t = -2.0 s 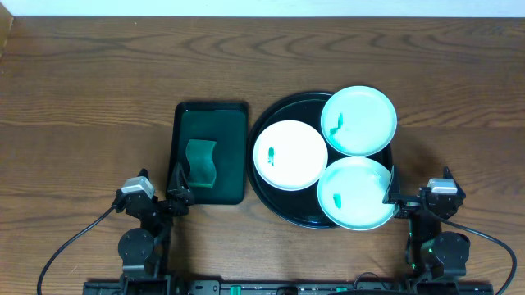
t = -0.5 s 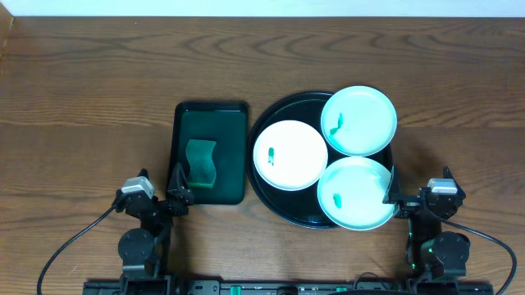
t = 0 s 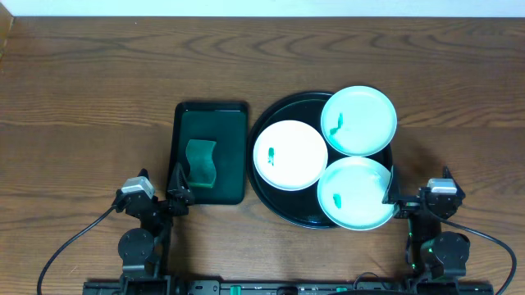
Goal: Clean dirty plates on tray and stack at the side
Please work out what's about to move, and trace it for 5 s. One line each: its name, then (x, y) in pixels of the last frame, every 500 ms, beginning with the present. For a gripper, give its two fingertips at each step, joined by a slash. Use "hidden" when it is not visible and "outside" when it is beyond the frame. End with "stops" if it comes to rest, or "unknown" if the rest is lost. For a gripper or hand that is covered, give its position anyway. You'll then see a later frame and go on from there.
robot's right gripper: (394, 167)/(441, 168) (400, 163)/(450, 163) (384, 124)/(430, 121) (387, 115)/(409, 114) (397, 127)/(417, 126) (370, 124)/(383, 124) (335, 140)/(347, 140) (322, 150)/(333, 149) (322, 153)/(329, 152) stops

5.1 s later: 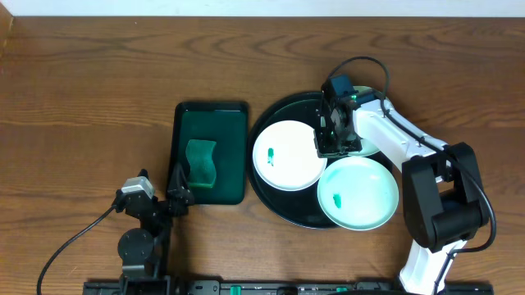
green sponge: (201, 163) (201, 163) (201, 163) (201, 163) (201, 163) (201, 163) (200, 162) (203, 148) (208, 149) stops
robot's left gripper: (146, 171)/(178, 165) (146, 171)/(178, 165) (142, 170)/(175, 162) (144, 137)/(180, 127) (189, 150)/(210, 145) (193, 162)/(210, 159) (201, 164)/(202, 164) (201, 144)/(203, 144) (208, 144)/(210, 144) stops
robot's right gripper: (325, 154)/(325, 154) (324, 154)/(326, 153) (325, 153)/(325, 153) (323, 153)/(327, 153) (322, 153)/(327, 153) (322, 153)/(327, 153) (322, 153)/(327, 153) (320, 153)/(329, 153) (319, 154)/(322, 154) (315, 152)/(323, 152) (319, 152)/(319, 152)

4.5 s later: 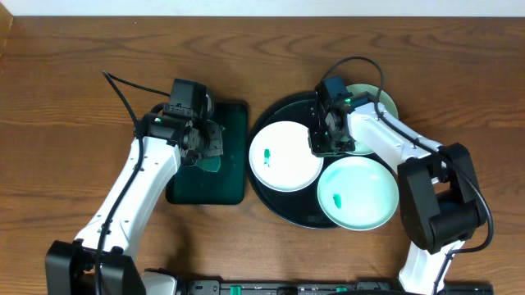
green sponge: (208, 149) (208, 149) (206, 148) (200, 144) (221, 140) (265, 139) (265, 150) (267, 154) (269, 156) (273, 157) (264, 149)
robot's left gripper: (208, 144)/(210, 144) (208, 144)/(210, 144) (209, 144)/(211, 144) (198, 142)/(200, 142) (210, 131)/(212, 131) (268, 134)/(270, 133) (267, 146)/(269, 146) (269, 150)/(271, 150) (275, 153)/(277, 153) (288, 150)/(290, 150) (267, 144)/(269, 144)

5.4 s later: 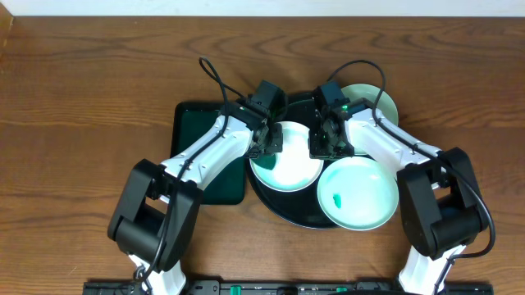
green sponge: (264, 150) (267, 154) (269, 154) (277, 155) (271, 151) (271, 156) (281, 159) (281, 159) (268, 156) (269, 158) (274, 155)
robot's left gripper: (267, 145)/(269, 145) (271, 149)/(272, 149) (277, 150)/(279, 150) (290, 152)/(292, 152) (273, 147)/(274, 147) (277, 153)/(279, 152) (292, 157)/(294, 157) (282, 147)/(284, 147) (270, 153)/(271, 153) (275, 154)/(276, 154) (290, 152)/(292, 152)

